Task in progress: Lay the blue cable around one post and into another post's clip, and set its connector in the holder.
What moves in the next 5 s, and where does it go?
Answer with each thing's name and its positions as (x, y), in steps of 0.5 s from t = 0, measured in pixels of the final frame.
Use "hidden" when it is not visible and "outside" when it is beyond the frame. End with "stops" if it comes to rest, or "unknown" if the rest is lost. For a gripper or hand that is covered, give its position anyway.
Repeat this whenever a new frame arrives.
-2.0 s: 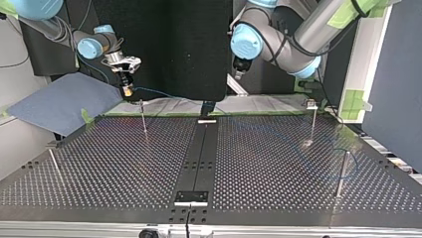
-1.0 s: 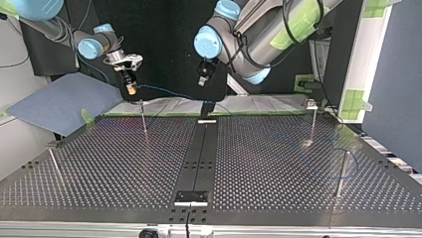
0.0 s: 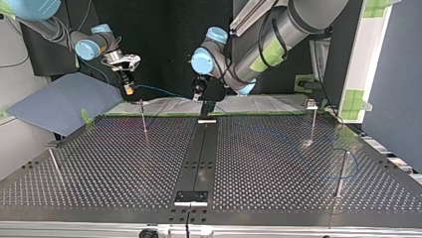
robot's left gripper: (196, 96) (194, 103) (195, 98) (191, 98) (187, 102) (188, 98) (176, 100) (174, 93) (181, 94) (193, 101) (199, 106)

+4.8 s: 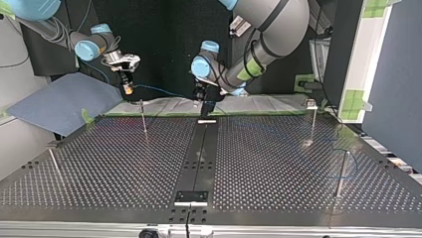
robot's left gripper: (197, 104) (199, 107) (195, 105) (193, 105) (191, 104) (190, 104) (190, 104) (190, 104) (190, 103) (185, 99) (178, 101)
robot's right gripper: (130, 88) (129, 89) (128, 89) (128, 89) (127, 89) (126, 89) (127, 89) (127, 88) (128, 88) (124, 88) (118, 89)

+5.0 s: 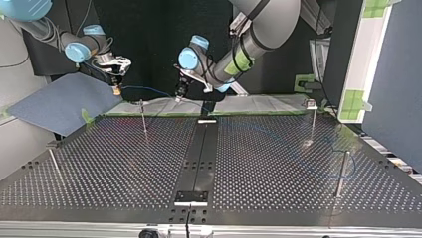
robot's left gripper: (178, 101) (173, 99) (167, 98) (168, 98) (168, 99) (168, 98) (168, 101) (165, 104) (160, 104) (162, 104) (167, 104)
robot's right gripper: (118, 89) (111, 93) (107, 95) (104, 96) (104, 98) (103, 99) (102, 100) (101, 102) stops

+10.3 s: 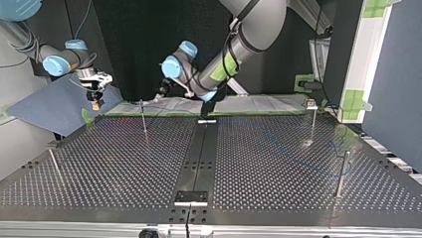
robot's left gripper: (159, 97) (156, 92) (154, 91) (154, 90) (155, 90) (157, 93) (156, 96) (158, 92) (163, 90) (169, 86) (185, 87)

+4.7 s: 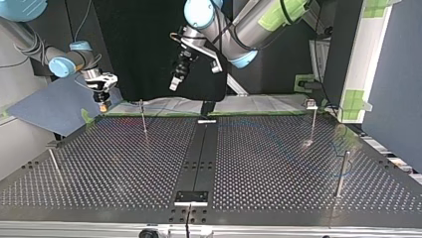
blue cable: (264, 130) (264, 130) (265, 130) (266, 130) (266, 130) (265, 131) (263, 133) (261, 135) (260, 137) (255, 141) (253, 142)
robot's left gripper: (174, 86) (192, 86) (209, 88) (220, 77) (224, 67) stops
robot's right gripper: (106, 106) (106, 106) (107, 106) (108, 106) (106, 106) (103, 108) (100, 110) (90, 118) (90, 123) (79, 128) (72, 130)

